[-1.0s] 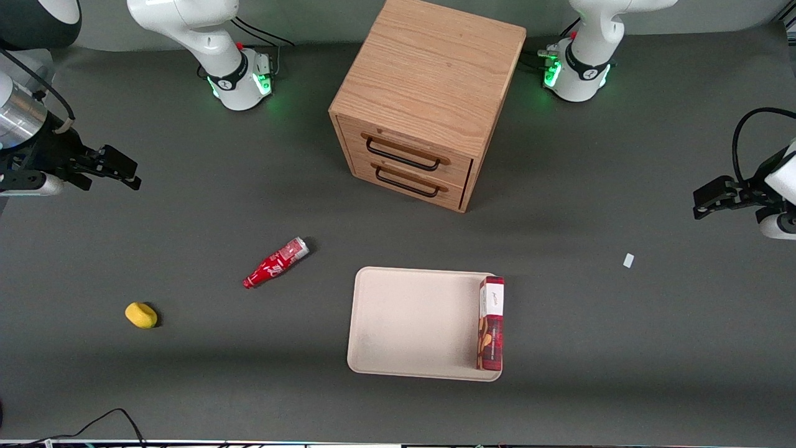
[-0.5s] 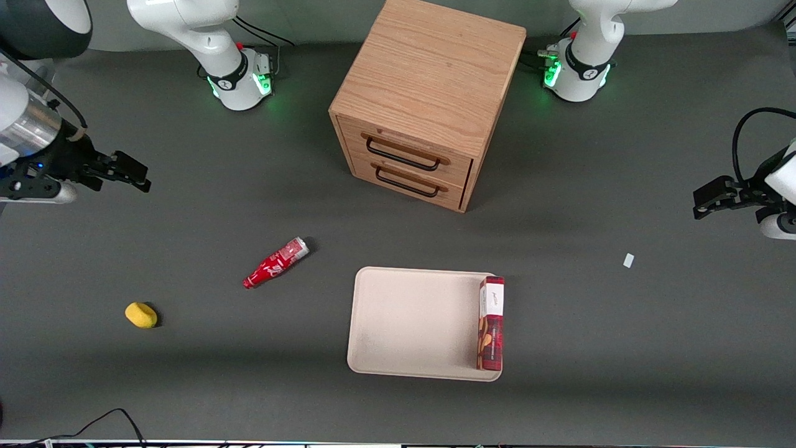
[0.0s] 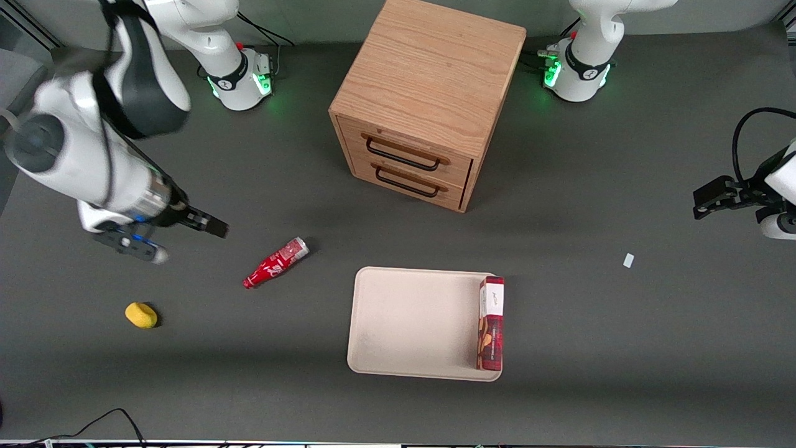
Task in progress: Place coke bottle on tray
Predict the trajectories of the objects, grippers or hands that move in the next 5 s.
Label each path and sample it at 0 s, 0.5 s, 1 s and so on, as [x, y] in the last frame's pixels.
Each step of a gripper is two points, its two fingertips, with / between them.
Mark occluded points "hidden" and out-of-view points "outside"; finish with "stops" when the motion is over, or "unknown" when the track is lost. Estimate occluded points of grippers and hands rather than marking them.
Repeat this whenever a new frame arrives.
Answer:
red coke bottle: [277, 263] [277, 263] [277, 263] [277, 262] [276, 267] [273, 287] [311, 304] [366, 312] [371, 316] stops
gripper: [191, 220]/[226, 234] [254, 245]/[278, 268] [270, 248]/[290, 272] [273, 247]/[290, 267] [277, 254]/[289, 267] [268, 276]/[284, 288] [305, 294]/[328, 295] [357, 303]/[378, 301] [363, 309]/[382, 307] [354, 316]/[387, 313] [353, 316]/[387, 314]

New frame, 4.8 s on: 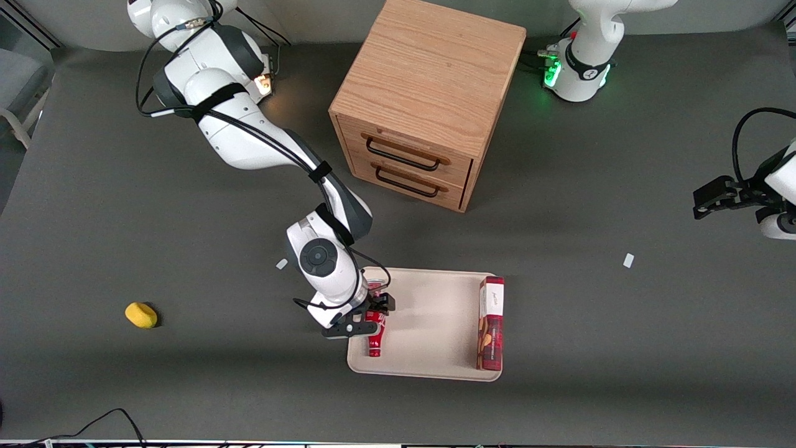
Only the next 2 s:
gripper: [353, 316]/[386, 313] [351, 322]/[385, 319] [261, 325]/[300, 325] [165, 250]/[207, 253] [109, 198]/[152, 204]

